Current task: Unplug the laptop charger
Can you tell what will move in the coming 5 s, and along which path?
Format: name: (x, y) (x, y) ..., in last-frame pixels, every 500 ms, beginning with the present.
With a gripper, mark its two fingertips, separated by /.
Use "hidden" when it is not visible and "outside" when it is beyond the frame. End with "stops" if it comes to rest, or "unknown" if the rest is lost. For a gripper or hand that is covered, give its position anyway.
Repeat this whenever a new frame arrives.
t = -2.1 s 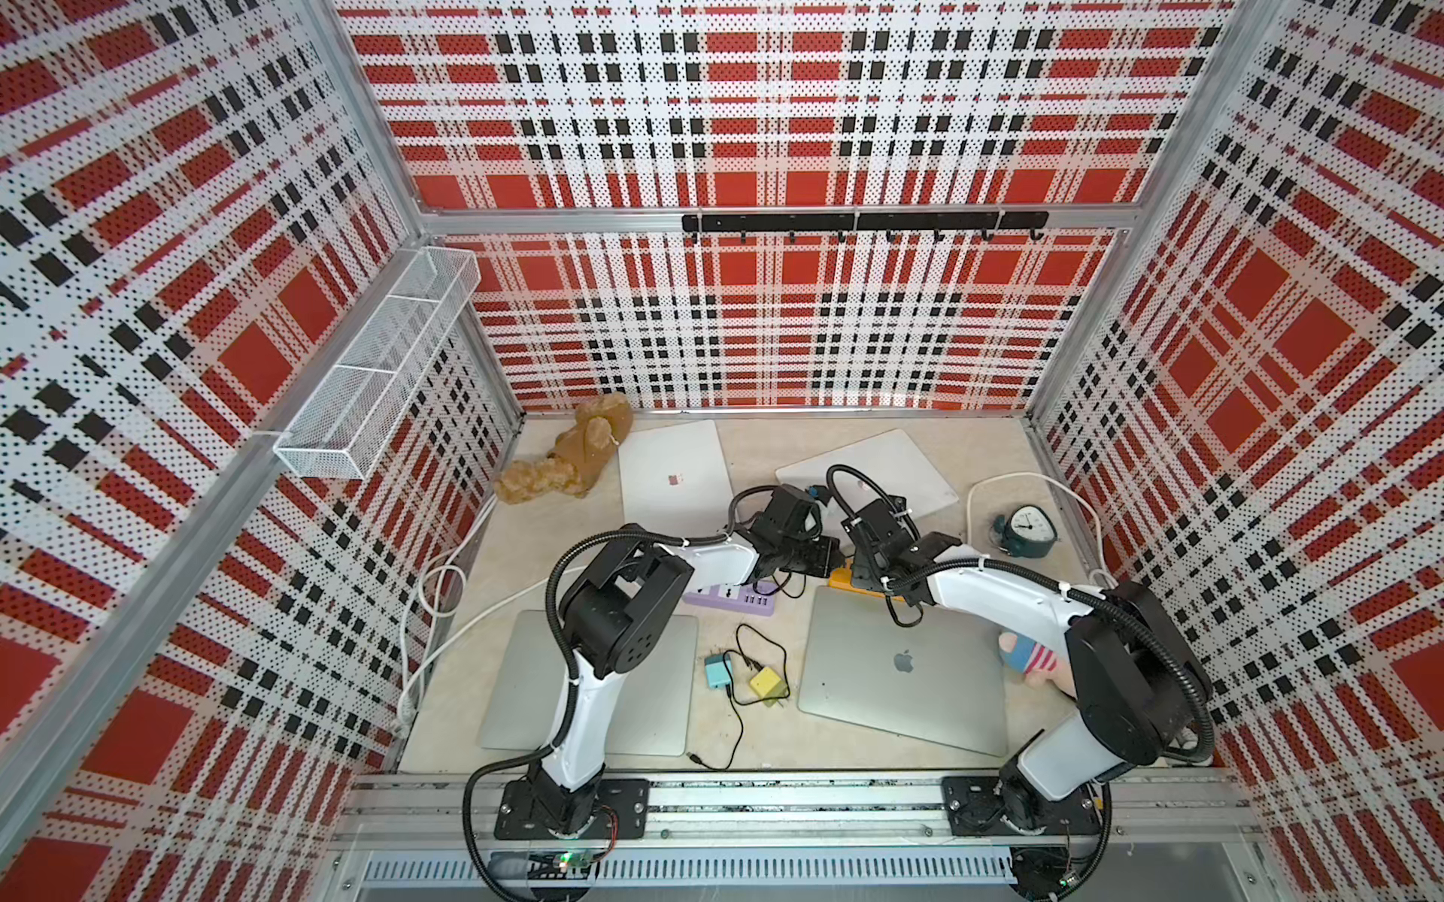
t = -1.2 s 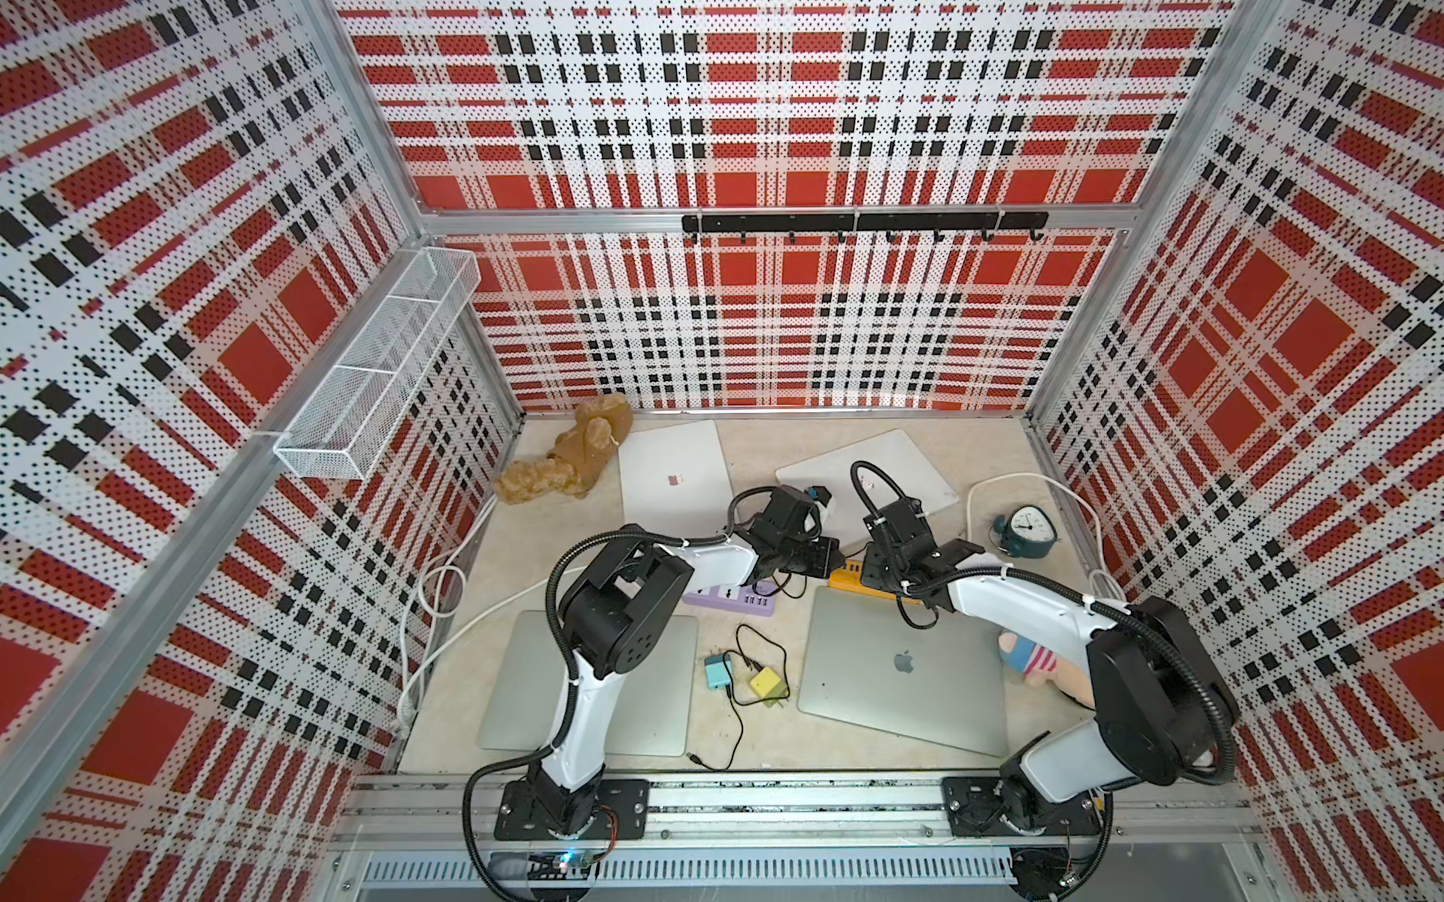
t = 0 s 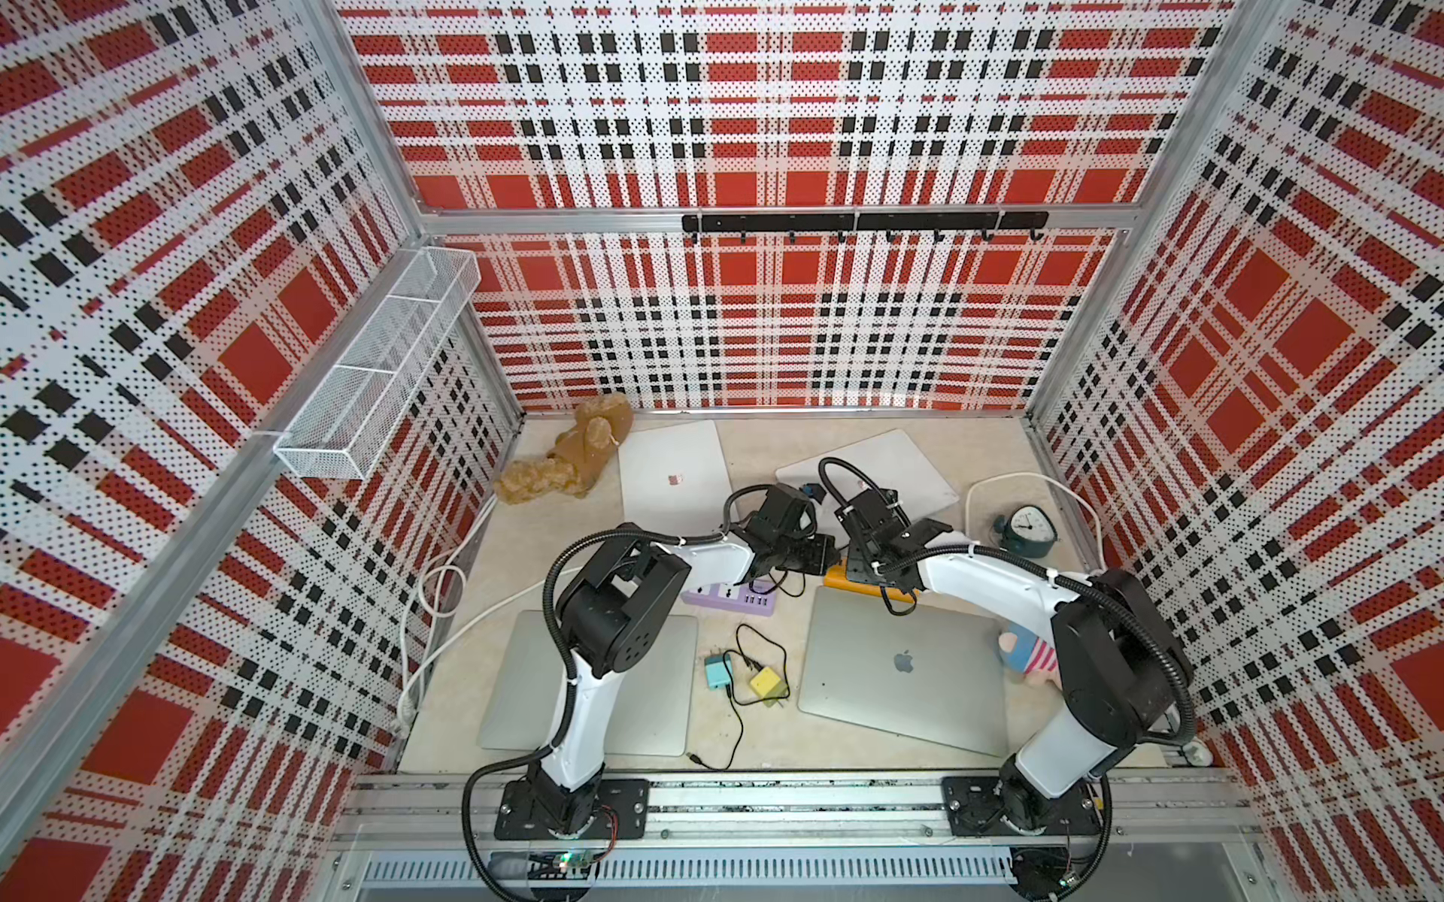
robot's left gripper: (838, 559)/(838, 559) (838, 559)/(839, 559) (838, 559)/(839, 559) (838, 559)/(839, 559) (838, 560)/(839, 560) (838, 561)/(839, 561) (838, 563)/(839, 564) (834, 560)/(835, 560) (829, 554)/(830, 554) (806, 544)/(807, 544) (790, 543)/(791, 543)
robot's right gripper: (859, 563)/(882, 567) (860, 563)/(883, 566) (861, 563)/(884, 567) (861, 563)/(884, 566) (860, 562)/(884, 565) (860, 555)/(883, 558) (870, 553)/(894, 556) (876, 544)/(901, 548) (879, 545)/(904, 549) (876, 508)/(900, 511) (873, 486)/(897, 488)

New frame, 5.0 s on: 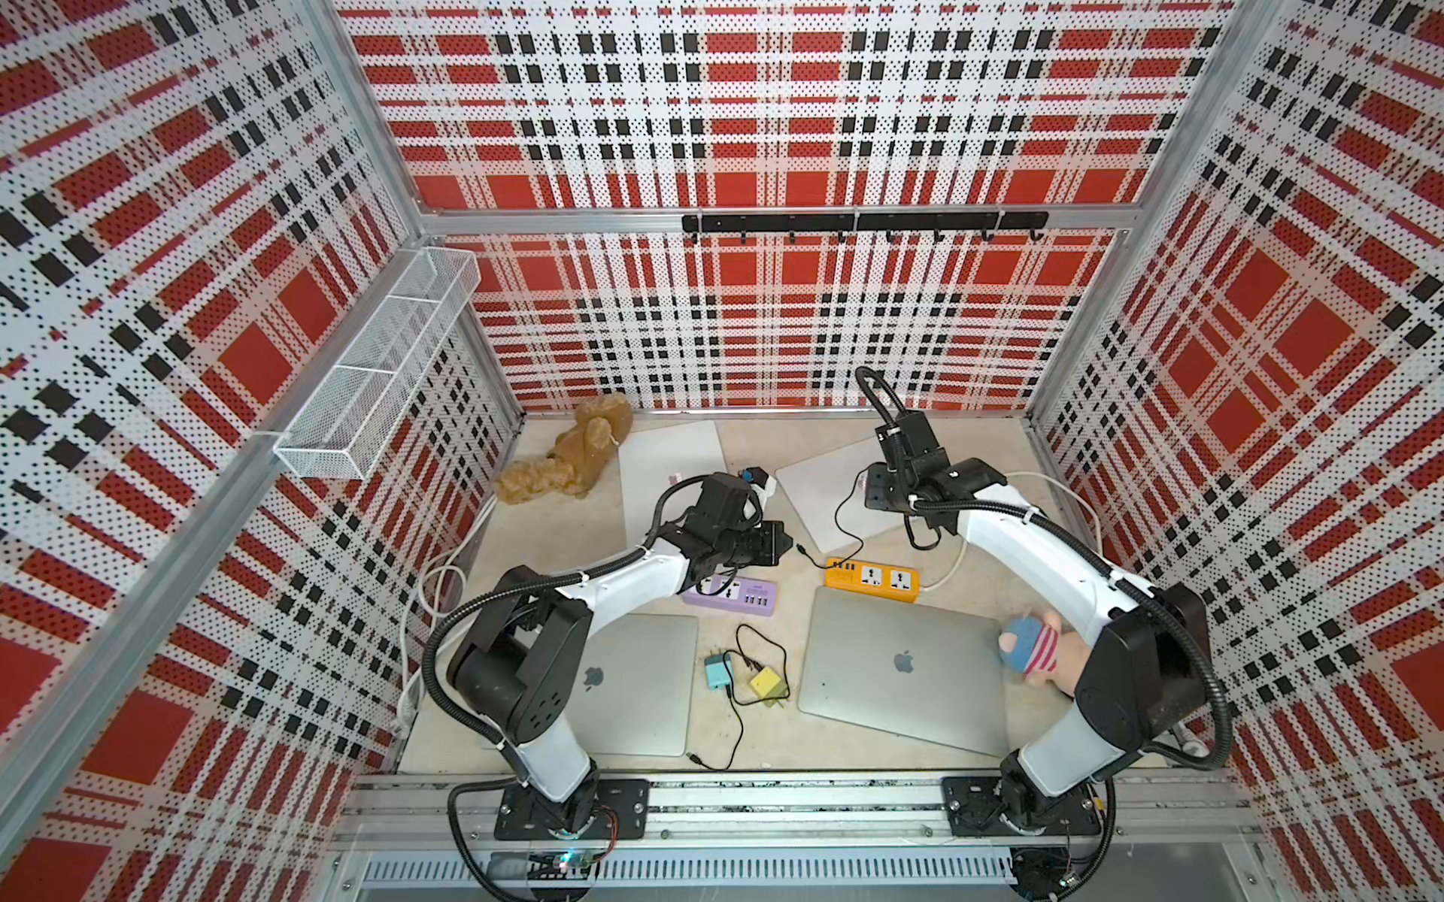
green charger plug: hidden hidden hidden hidden hidden (808, 539) (806, 566) (801, 589) (799, 598) stops
robot's left gripper: (789, 542)/(790, 542) (764, 528)/(765, 528) (723, 526)/(724, 526) (711, 542)/(711, 542) stops
robot's right gripper: (875, 484)/(898, 487) (864, 474)/(888, 478) (818, 440)/(841, 444) (798, 436)/(820, 439) (791, 488)/(814, 490) (798, 530)/(820, 531) (794, 560)/(816, 561) (791, 580)/(813, 581) (788, 590)/(811, 590) stops

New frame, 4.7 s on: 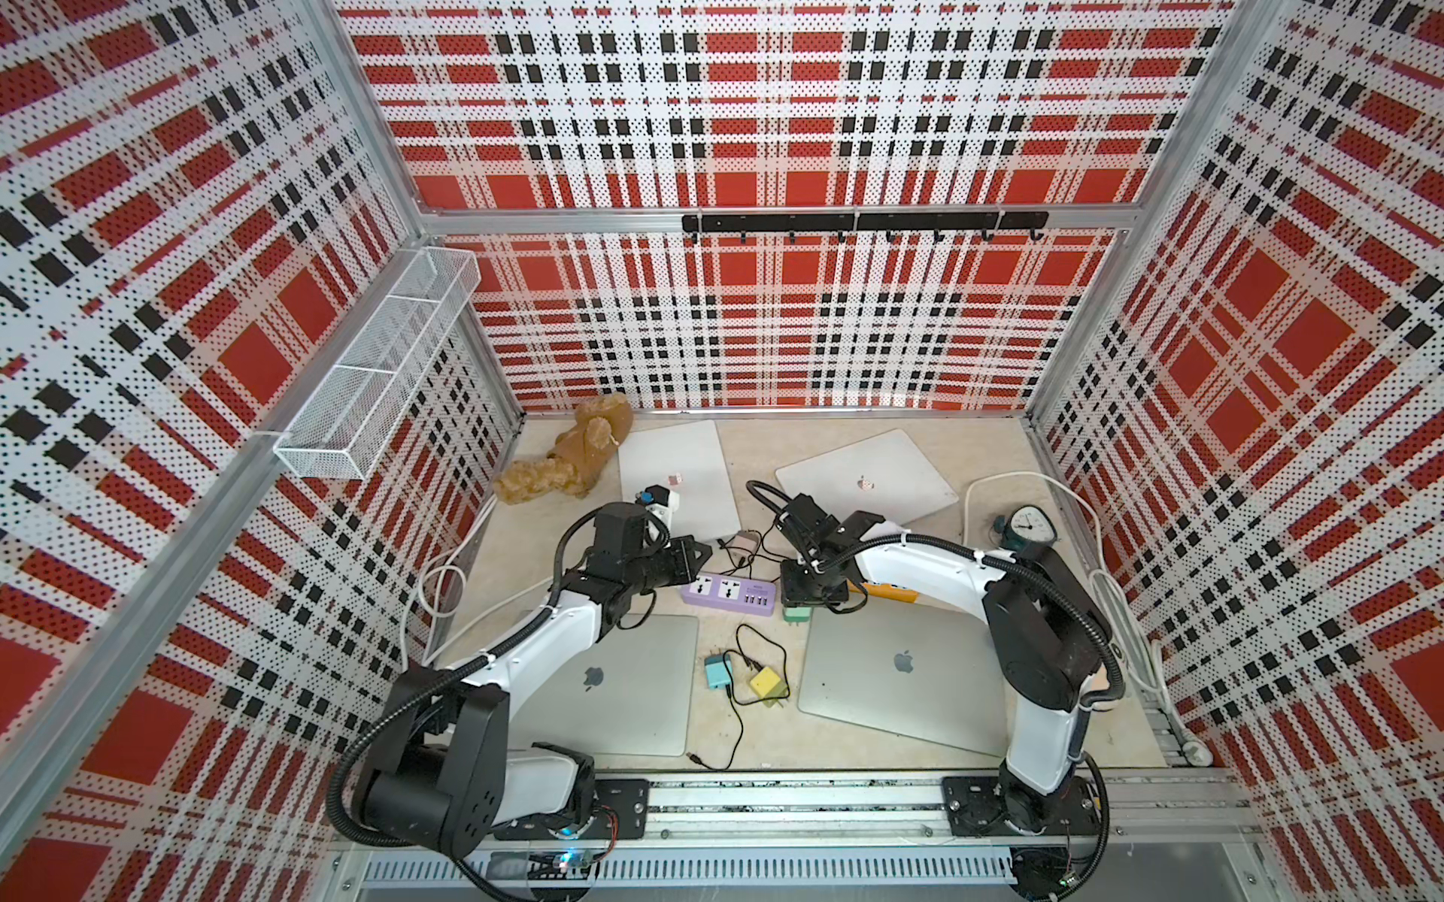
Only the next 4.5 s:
robot's left gripper: (709, 551)/(710, 551) (713, 555)/(713, 555) (714, 555)/(714, 555) (717, 556)/(718, 556) (720, 561)/(721, 561) (724, 564)/(724, 563) (675, 530)/(717, 523) (584, 526)/(640, 520) (559, 558)/(619, 550) (536, 530)/(593, 514)
robot's right gripper: (784, 600)/(806, 600) (779, 594)/(801, 595) (781, 591)/(803, 592) (782, 588)/(804, 590) (782, 588)/(806, 590) (779, 577)/(809, 580) (801, 537)/(856, 537) (900, 550)/(962, 549) (971, 543)/(1034, 557) (953, 536)/(1013, 544)

